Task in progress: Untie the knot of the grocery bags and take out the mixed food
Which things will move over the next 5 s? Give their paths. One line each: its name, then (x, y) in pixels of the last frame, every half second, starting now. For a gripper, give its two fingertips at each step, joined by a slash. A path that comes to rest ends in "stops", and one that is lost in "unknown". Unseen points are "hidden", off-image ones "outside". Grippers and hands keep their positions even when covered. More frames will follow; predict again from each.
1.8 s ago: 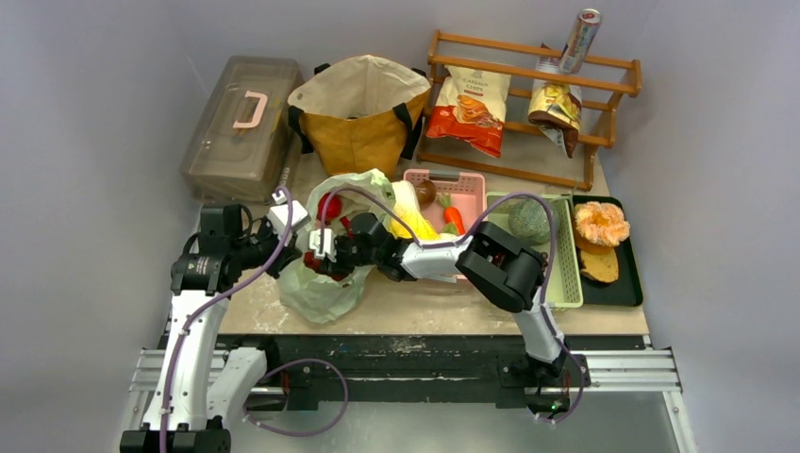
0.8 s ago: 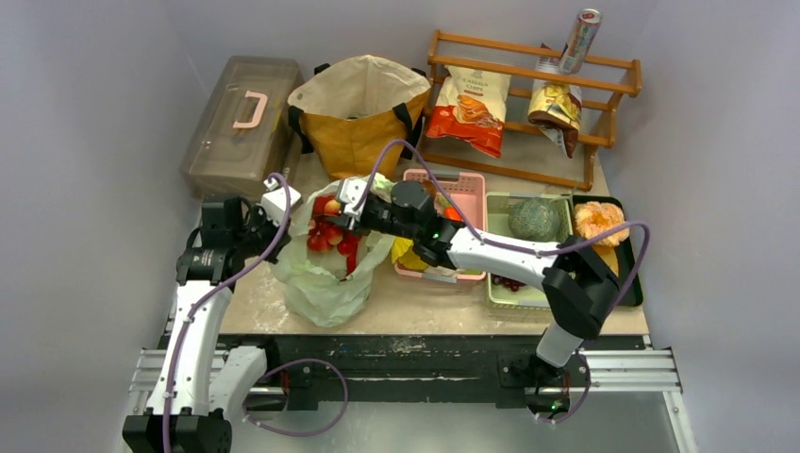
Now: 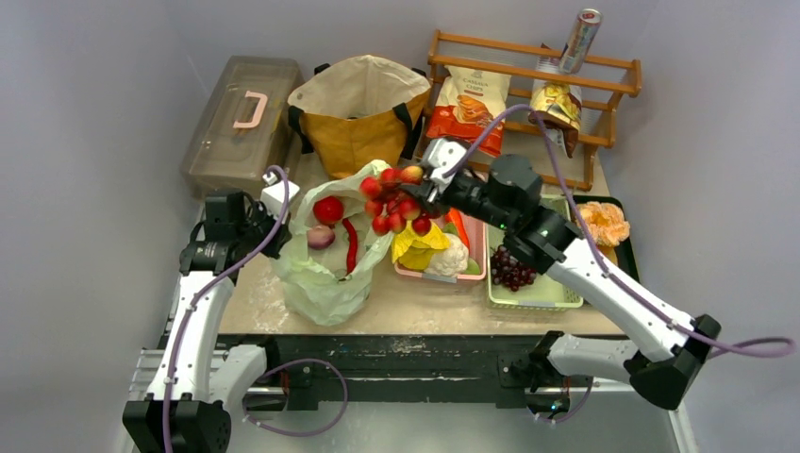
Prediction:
bunch of red lychees: (395, 200) (533, 205) (526, 271) stops
robot's right gripper: (401, 181)/(408, 168) (538, 191)/(550, 186) (522, 255)/(554, 235) (435, 201)/(451, 178) (329, 239)/(334, 219) (350, 235)/(359, 208) (350, 240)/(350, 240) (334, 241)/(338, 228) (316, 253)/(317, 226) (315, 252)/(315, 231) (327, 252)/(327, 238)

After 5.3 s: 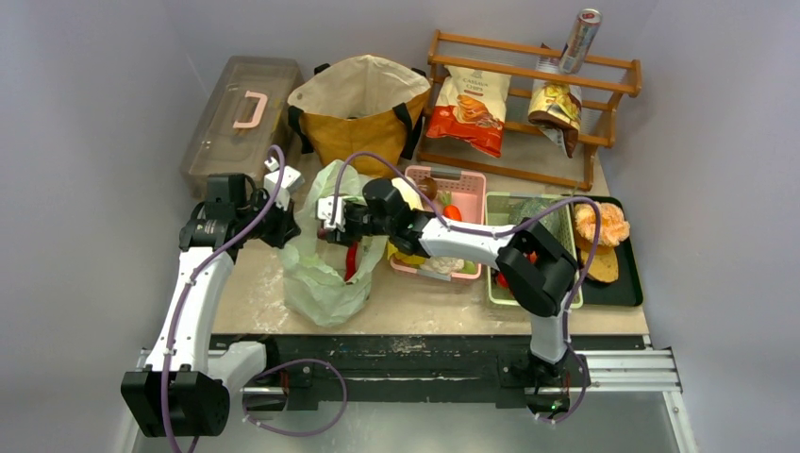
purple onion: (328, 230) (351, 216) (407, 208) (465, 219) (466, 225) (466, 225) hidden hidden (466, 225) (466, 225) hidden
robot's right gripper: (322, 235)/(323, 220) (349, 228)/(350, 212) (421, 200)/(427, 186) (448, 211)/(465, 190) (388, 196)/(389, 194) (328, 236)/(329, 232) (316, 227)/(322, 202) (313, 219)/(319, 199) (331, 236)/(332, 226) (325, 238)/(329, 214) (323, 242)/(330, 217)

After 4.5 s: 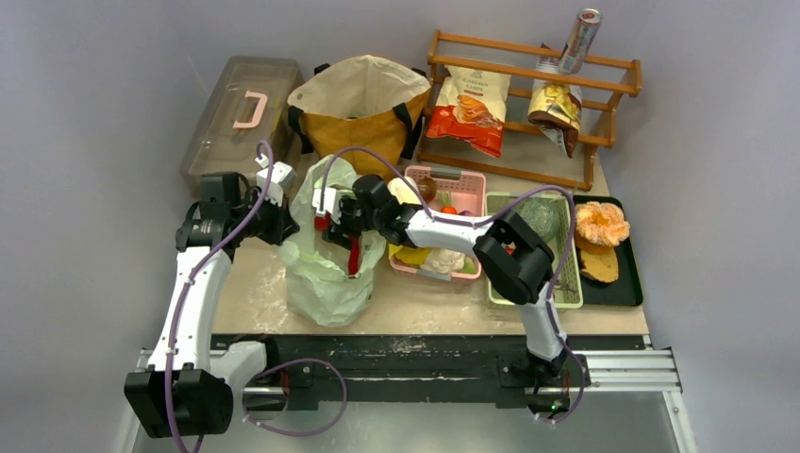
red apple: (326, 222) (323, 224) (321, 222) (331, 215) (413, 193) (489, 169) hidden (502, 218) stops
robot's right gripper: (325, 239)/(329, 215) (323, 242)/(330, 217) (325, 241)/(331, 219) (325, 234)/(329, 207) (399, 196)/(411, 172) (499, 217)/(517, 199) (502, 227)/(520, 210) (486, 206)/(508, 183) (370, 218)/(370, 217) (344, 242)/(345, 240) (343, 244)/(349, 235)

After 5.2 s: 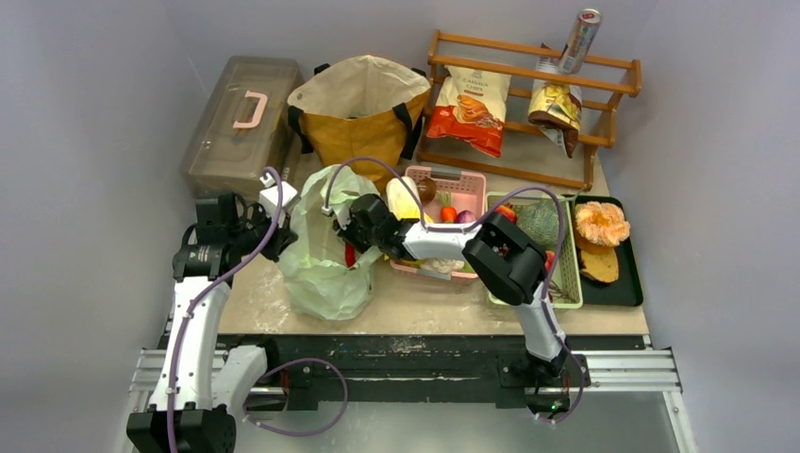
light green plastic bag: (330, 244) (330, 243) (330, 243) (339, 245) (342, 246) (348, 243) (354, 239) (354, 239) (351, 239) (357, 248) (367, 259)
robot's left gripper: (297, 236)/(297, 236) (297, 237)/(297, 237) (297, 234)/(297, 234) (297, 234)/(297, 234) (295, 234)/(295, 234) (290, 235)/(291, 236) (277, 212)/(305, 233) (302, 233)/(305, 237) (285, 229)/(285, 229) (275, 226)/(300, 242) (284, 219)/(304, 236)

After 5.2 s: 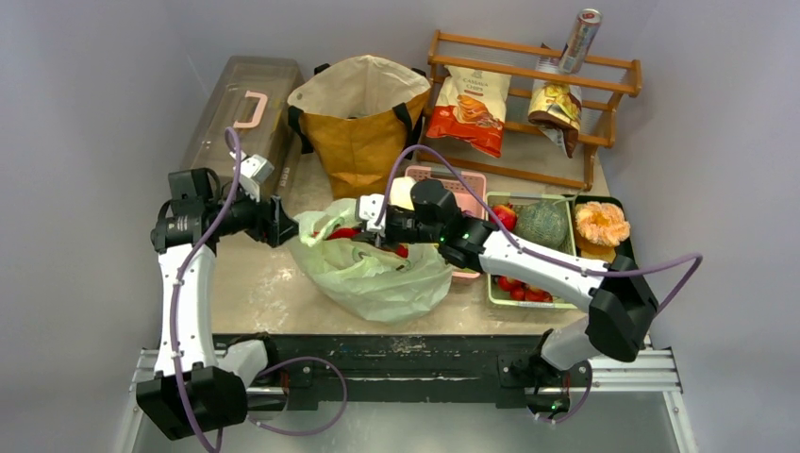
light green plastic bag: (370, 263) (372, 260) (380, 255) (380, 266) (381, 268) (371, 267) (340, 246) (325, 247) (295, 260) (225, 272) (197, 274)
red chili pepper: (368, 239) (341, 216) (340, 150) (344, 161) (350, 146) (383, 111) (440, 148) (452, 199) (448, 220) (450, 231) (452, 233)
robot's left gripper: (285, 215)/(302, 227) (289, 216)/(301, 222) (292, 220)/(312, 231) (311, 230)/(322, 263) (365, 271)/(366, 276) (344, 287)/(344, 287) (301, 258)/(301, 258) (292, 265)/(292, 265) (268, 282)/(268, 282) (167, 281)/(167, 281) (153, 283)/(176, 286)
robot's right gripper: (350, 236)/(350, 235) (343, 230)/(343, 229) (334, 141)/(335, 139) (337, 148)/(337, 148) (345, 136)/(346, 135) (387, 79)/(388, 78) (446, 121)/(447, 121) (452, 197)/(453, 196) (429, 200)/(453, 190) (418, 185)/(449, 171) (412, 177)/(440, 157)

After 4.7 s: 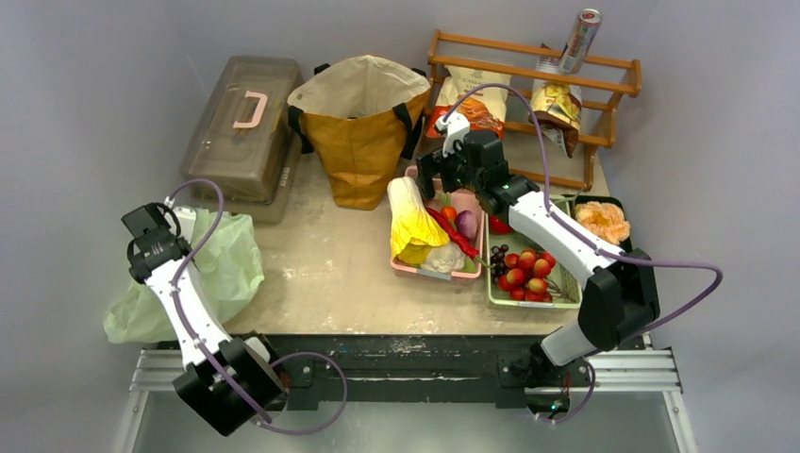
mustard canvas tote bag: (360, 128) (360, 128) (360, 128) (360, 128) (360, 128) (360, 128) (358, 131) (345, 150) (331, 170) (324, 218) (322, 250)
robot's left gripper: (157, 283)/(160, 283) (148, 264)/(183, 269) (231, 261)/(247, 274) (190, 279)/(209, 283) (166, 243)/(194, 257) (259, 159)/(278, 189) (331, 96)/(341, 125) (361, 139)/(362, 139) (315, 176)/(315, 176) (309, 252)/(309, 252) (283, 193)/(303, 228)
robot's right gripper: (416, 180)/(447, 165) (410, 173)/(438, 153) (409, 175)/(436, 155) (409, 173)/(436, 153) (410, 172)/(438, 152) (410, 171)/(438, 151) (413, 169)/(442, 147) (409, 185)/(433, 163) (404, 212)/(417, 199) (407, 210)/(420, 197) (408, 195)/(427, 173)

